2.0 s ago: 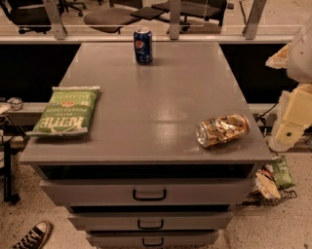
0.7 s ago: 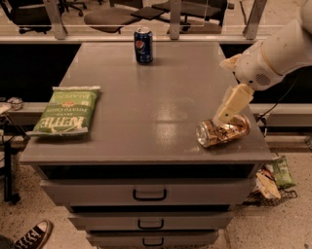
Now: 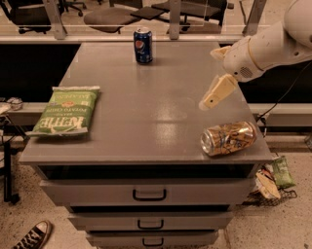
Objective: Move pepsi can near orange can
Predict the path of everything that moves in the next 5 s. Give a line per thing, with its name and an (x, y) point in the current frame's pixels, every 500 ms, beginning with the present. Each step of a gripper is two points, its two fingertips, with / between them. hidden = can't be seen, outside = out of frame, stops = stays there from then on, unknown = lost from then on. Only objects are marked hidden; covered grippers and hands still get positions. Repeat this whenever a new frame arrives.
blue pepsi can: (143, 46) (143, 46) (143, 46) (143, 46) (143, 46) (143, 46) (142, 45) (140, 46) (144, 44) (157, 41) (156, 41)
orange can: (229, 139) (225, 134) (226, 134) (225, 133) (222, 129) (223, 130) (224, 131) (225, 134) (223, 131) (223, 131) (225, 133)
robot gripper: (203, 106)/(213, 53) (180, 97)/(197, 49) (148, 83)/(172, 41) (138, 73)/(168, 36) (135, 65)/(169, 32) (129, 59)/(162, 30) (125, 51)/(152, 30) (127, 47)/(144, 33) (131, 45)/(147, 31) (144, 42)/(158, 27) (142, 43)/(157, 27)

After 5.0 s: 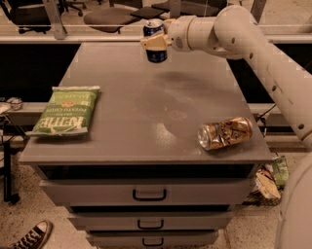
blue pepsi can: (156, 41) (166, 45) (177, 48) (190, 61) (204, 75) (213, 86) (213, 94) (212, 96) (212, 97) (208, 88) (207, 80)
robot gripper: (142, 43)/(157, 27) (151, 47)/(166, 28) (160, 52)/(176, 29) (174, 65)/(190, 43) (188, 78)/(204, 56) (198, 89)/(213, 67) (198, 96)/(214, 74) (197, 104)/(216, 75) (199, 118)/(224, 70) (203, 115)/(229, 65) (206, 113)/(233, 62)

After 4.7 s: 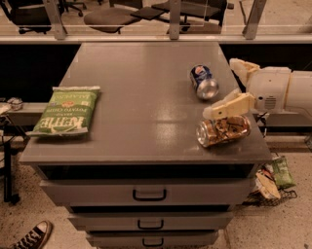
robot gripper: (206, 113)/(232, 63) (207, 112)/(234, 61) (206, 106)/(240, 55) (205, 94)/(249, 44) (203, 82)/(255, 34) (195, 84)/(246, 36) (189, 80)/(238, 35) (185, 71)/(232, 32) (179, 59)/(225, 28) (186, 65)/(228, 34) (194, 71)/(232, 39)

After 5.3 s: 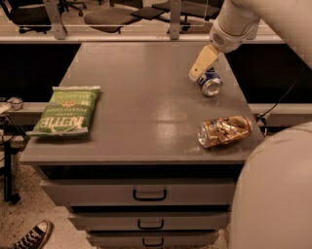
blue pepsi can: (209, 79) (208, 79) (207, 80) (206, 80) (206, 80) (212, 76) (217, 81) (216, 87) (214, 93) (211, 97) (210, 100)
robot gripper: (192, 77)/(231, 45) (187, 84)/(226, 52) (188, 88)/(220, 62) (192, 89)/(215, 70) (196, 87)/(214, 72) (202, 83)/(220, 69) (206, 88)/(226, 73) (204, 94)/(225, 80) (202, 99)/(223, 85) (200, 103)/(220, 88) (197, 105)/(219, 91)

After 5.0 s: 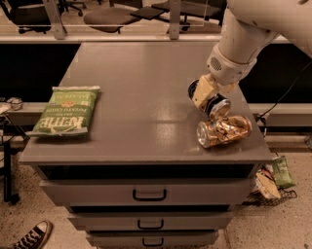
blue pepsi can: (210, 100) (209, 103) (218, 103) (223, 103) (234, 101) (235, 101) stops
robot gripper: (197, 105)/(219, 91) (195, 108)/(220, 93) (180, 106)/(240, 90) (181, 105)/(242, 90) (183, 103)/(244, 89) (183, 102)/(244, 89) (183, 101)/(245, 88) (174, 88)/(237, 82) (164, 74)/(229, 74) (164, 72)/(229, 72) (169, 70)/(233, 71)

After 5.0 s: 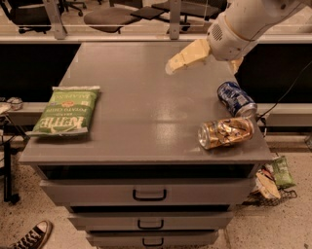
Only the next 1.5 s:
robot gripper: (169, 70)/(233, 71) (183, 61)/(241, 68) (218, 36)/(268, 52) (258, 11)/(301, 33)

